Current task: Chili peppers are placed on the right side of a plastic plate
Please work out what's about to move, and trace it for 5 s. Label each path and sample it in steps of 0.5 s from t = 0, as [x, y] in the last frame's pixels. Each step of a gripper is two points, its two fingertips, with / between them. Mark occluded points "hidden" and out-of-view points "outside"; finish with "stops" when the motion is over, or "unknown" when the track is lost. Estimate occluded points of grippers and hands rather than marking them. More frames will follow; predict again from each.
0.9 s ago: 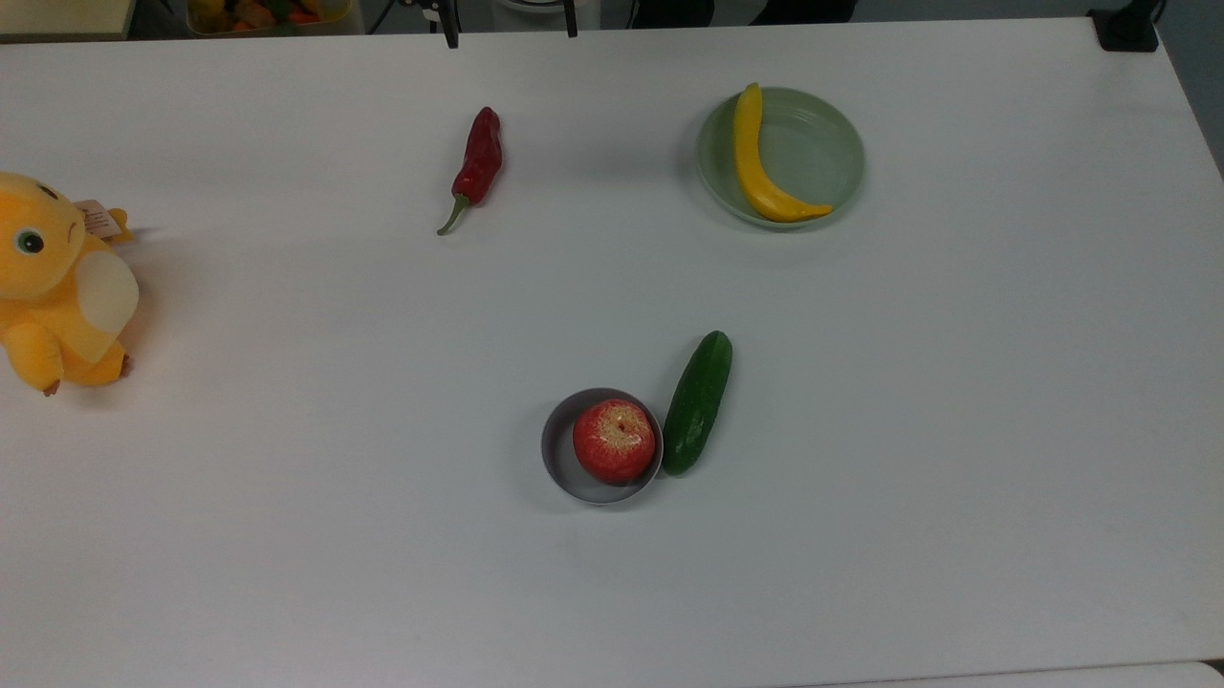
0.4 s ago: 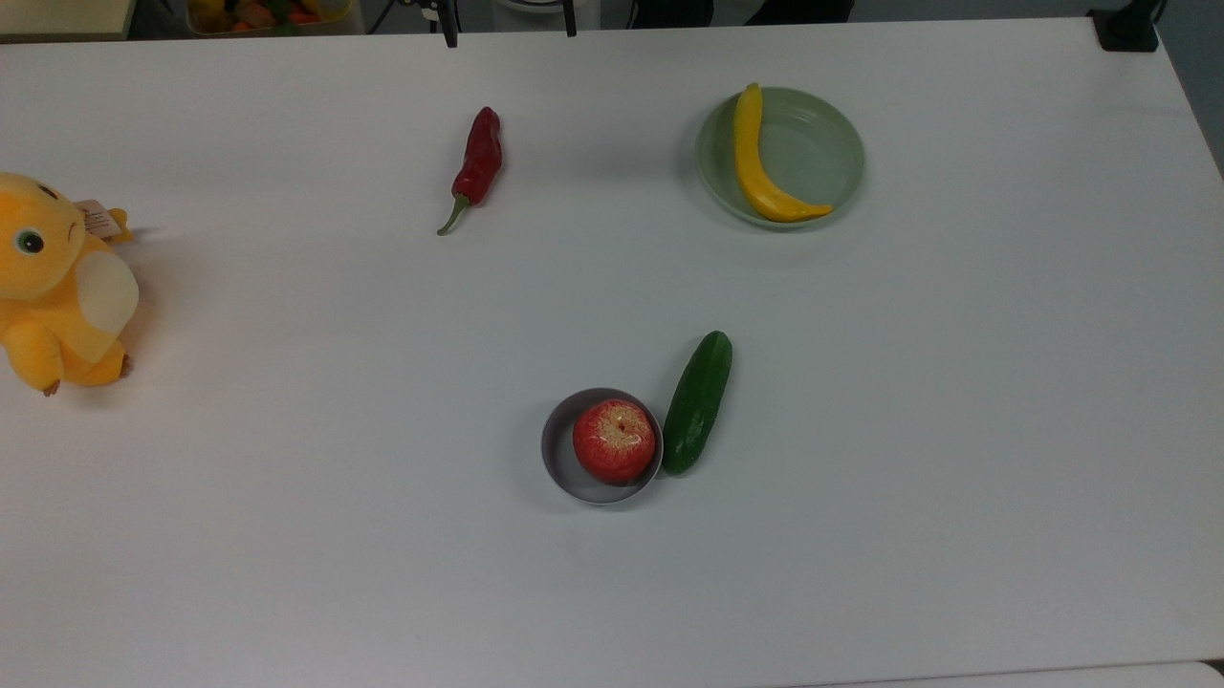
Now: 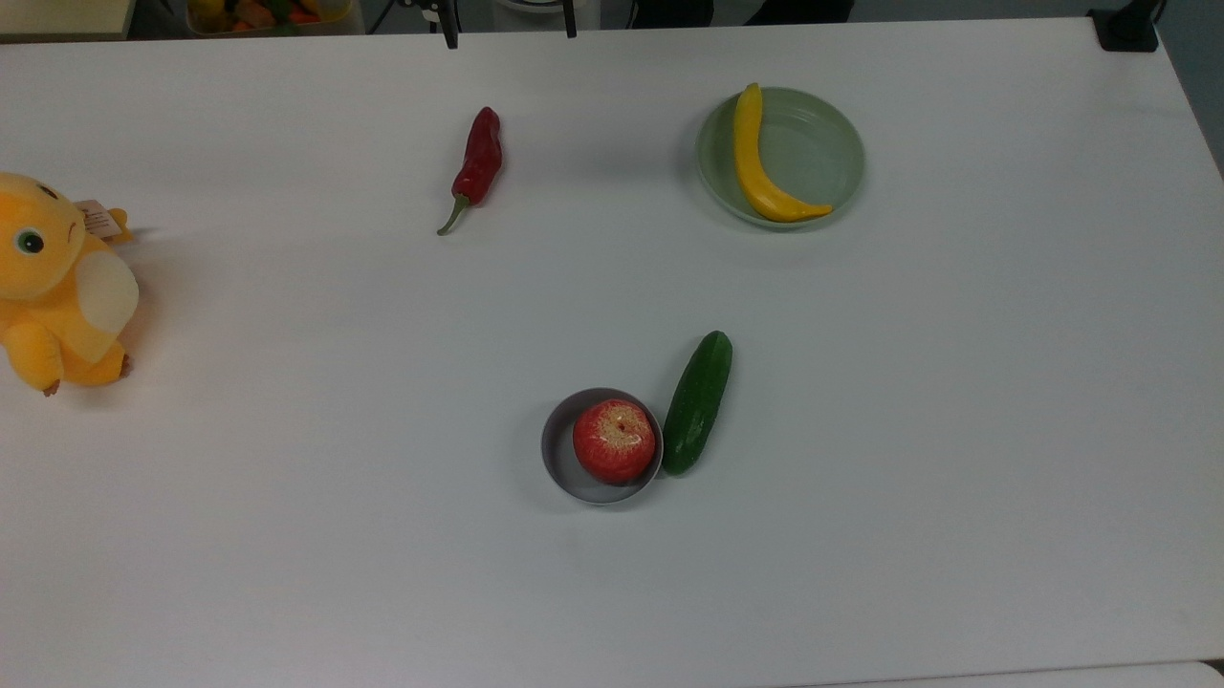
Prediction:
red chili pepper: [476, 162] [476, 162] [476, 162] [476, 162] [476, 162] [476, 162] [476, 162] [475, 162] [469, 152] [500, 105] [612, 98]
black two-finger gripper: [453, 48]/[572, 36] [457, 53]/[572, 41] [469, 68]/[577, 50] [476, 71]/[574, 52] [435, 120]/[524, 111] [432, 168]/[514, 163] [442, 180]/[511, 176] [451, 186]/[502, 184] [452, 175]/[492, 175] [483, 126]/[523, 126] [597, 120]/[637, 119]

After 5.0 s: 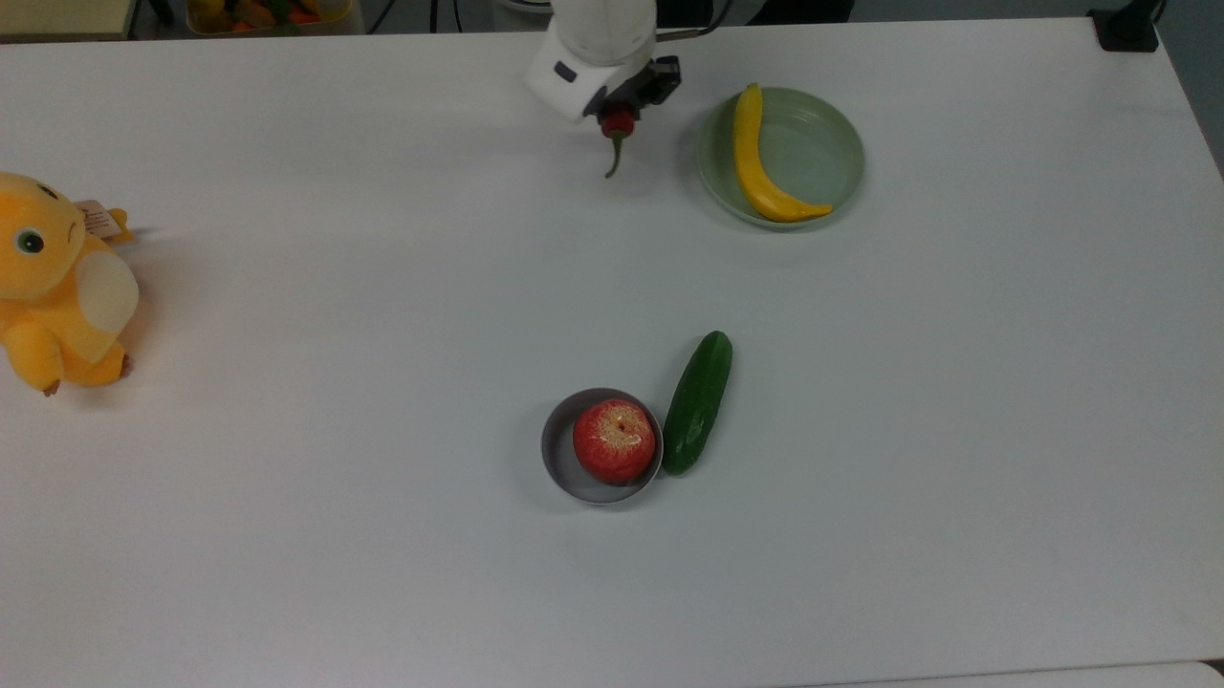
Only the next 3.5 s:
red chili pepper: [614, 97] [668, 129] [673, 139] stops
black two-finger gripper: [599, 120]/[639, 118] [655, 154]/[693, 148] [657, 162]/[702, 154] [644, 153]/[719, 140] [633, 103]/[729, 92] outside outside [438, 38]/[558, 31]

